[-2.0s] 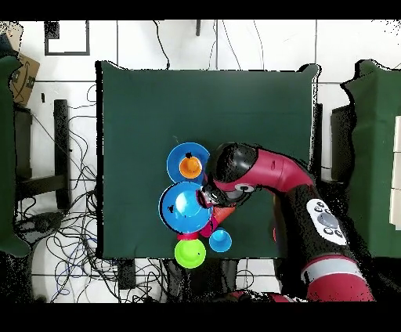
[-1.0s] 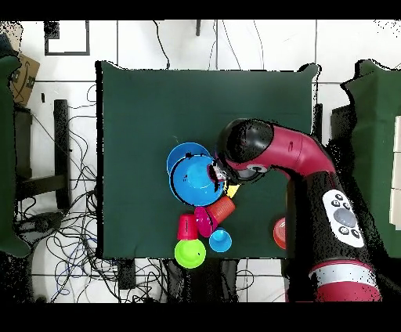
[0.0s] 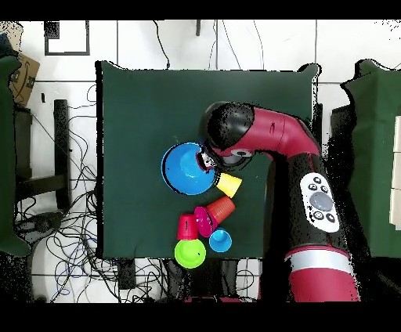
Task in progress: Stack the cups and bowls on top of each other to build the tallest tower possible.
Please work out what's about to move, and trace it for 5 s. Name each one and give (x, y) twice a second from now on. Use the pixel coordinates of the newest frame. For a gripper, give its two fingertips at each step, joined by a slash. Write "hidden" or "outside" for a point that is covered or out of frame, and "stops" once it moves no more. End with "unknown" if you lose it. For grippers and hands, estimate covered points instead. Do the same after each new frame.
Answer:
large blue bowl: (189, 168) (193, 164) (196, 160) (195, 161) (194, 162) (193, 162) (192, 163) (193, 158) (191, 157) (191, 163) (193, 168)
gripper: (214, 166)/(214, 166) (218, 162)/(218, 162) (221, 158)/(221, 158) (219, 160)/(219, 160) (219, 160)/(219, 160) (218, 161)/(218, 161) (218, 160)/(218, 160) (217, 153)/(217, 153) (215, 155)/(215, 155) (214, 161)/(214, 161) (217, 165)/(217, 165)

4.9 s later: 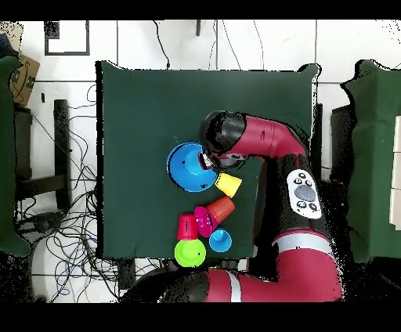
large blue bowl: (193, 168) (194, 170) (193, 170) (189, 170) (188, 171) (187, 172) (185, 175) (183, 181) stops
gripper: (216, 164)/(216, 164) (217, 164)/(217, 164) (215, 163)/(215, 163) (212, 165)/(212, 165) (211, 166)/(211, 166) (211, 168)/(211, 168) (209, 170)/(209, 170) (207, 176)/(207, 176) stops

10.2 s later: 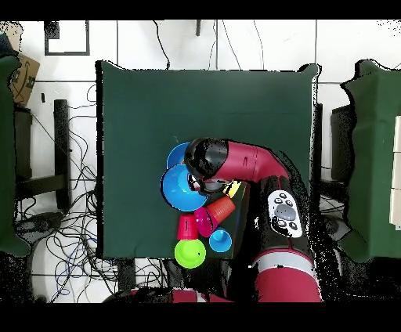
gripper: (208, 185)/(208, 185) (208, 186)/(208, 186) (208, 186)/(208, 186) (211, 182)/(211, 182) (212, 176)/(212, 176) (212, 177)/(212, 177) (212, 178)/(212, 178) (211, 178)/(211, 178) (211, 181)/(211, 181) (210, 183)/(210, 183) (211, 186)/(211, 186)

